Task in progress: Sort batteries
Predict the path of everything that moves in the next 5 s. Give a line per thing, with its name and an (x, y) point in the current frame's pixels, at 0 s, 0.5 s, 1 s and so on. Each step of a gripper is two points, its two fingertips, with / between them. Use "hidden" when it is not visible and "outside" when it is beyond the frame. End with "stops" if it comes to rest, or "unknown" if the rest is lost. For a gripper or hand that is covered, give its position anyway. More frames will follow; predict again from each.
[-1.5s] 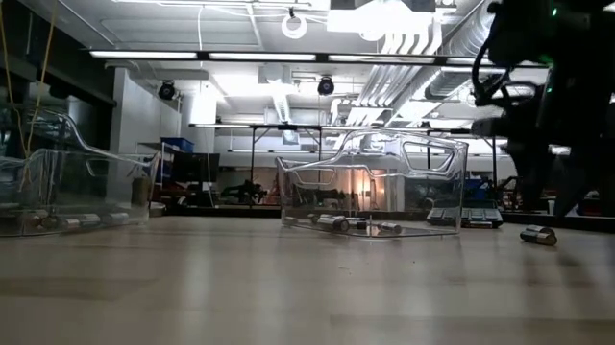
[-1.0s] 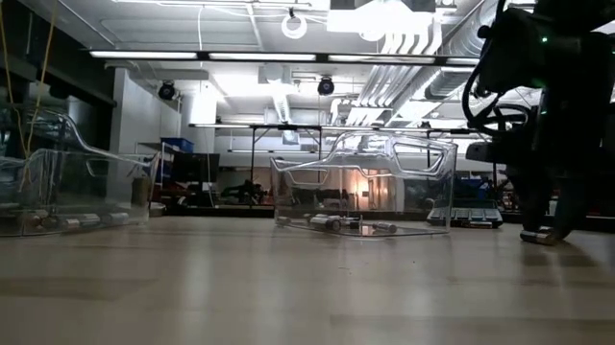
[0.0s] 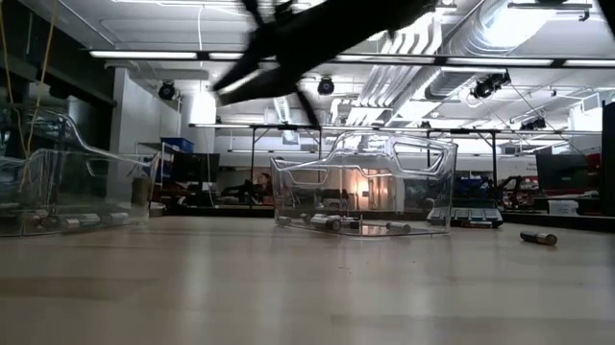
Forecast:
black and silver battery: (220, 98) (124, 158) (29, 218) (13, 219) (6, 218) stops
black and copper battery: (538, 238) (538, 238) (538, 238) (538, 238) (538, 238) (577, 243) (463, 120) (211, 90) (121, 75) (72, 156) (44, 221)
robot's left gripper: outside outside outside outside outside outside outside outside outside outside (120, 133)/(121, 132)
robot's right gripper: (221, 91)/(223, 94) (80, 68)/(89, 80) (211, 50)/(228, 69) (504, 78)/(511, 86) (521, 202)/(558, 210) (522, 248)/(551, 249) (482, 118)/(483, 119) (210, 87)/(210, 88) (90, 61)/(97, 71) (215, 82)/(233, 96) (369, 57)/(370, 57)

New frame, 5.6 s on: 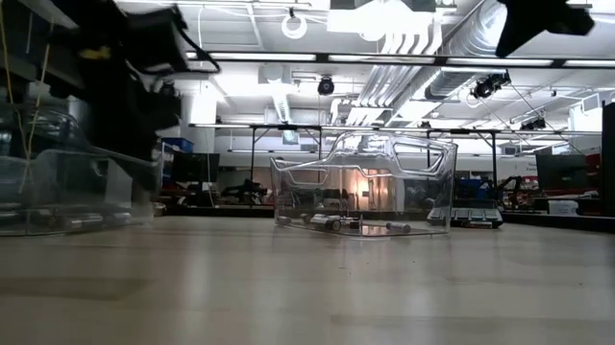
black and silver battery: (8, 217) (95, 217) (162, 217) (166, 218) (161, 218) (159, 219) (171, 219) stops
black and copper battery: (47, 221) (128, 220) (184, 218) (191, 218) (185, 219) stops
clear plastic bin: (363, 185) (364, 185) (368, 185) (372, 185) (365, 185) (354, 184) (349, 185) stops
clear plastic bin: (73, 176) (137, 179) (195, 182) (201, 183) (195, 182) (191, 181) (198, 181) stops
robot's left gripper: (150, 188)/(150, 188) (237, 191)/(237, 191) (289, 137)/(289, 137) (156, 139)/(156, 139) (105, 204)/(105, 204) (130, 205)/(130, 205) (156, 194)/(156, 194) (202, 70)/(202, 70) (181, 58)/(181, 58) (180, 65)/(180, 65) (180, 65)/(180, 65)
robot's right gripper: (497, 55)/(497, 55) (502, 99)/(502, 99) (504, 159)/(504, 159) (472, 182)/(472, 182) (458, 190)/(458, 190) (412, 204)/(412, 204) (430, 196)/(430, 196) (470, 123)/(470, 123) (438, 12)/(438, 12) (494, 32)/(494, 32) (432, 97)/(432, 97)

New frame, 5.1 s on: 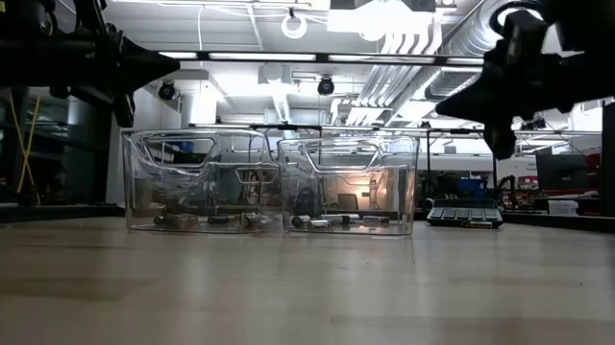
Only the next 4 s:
robot's left gripper: (180, 66)/(180, 66) (178, 66)/(178, 66) (160, 54)/(160, 54) (160, 76)/(160, 76) (158, 75)/(158, 75) (145, 72)/(145, 72) stops
robot's right gripper: (434, 108)/(434, 108) (470, 186)/(470, 186) (474, 132)/(474, 132) (479, 65)/(479, 65) (477, 84)/(477, 84) stops

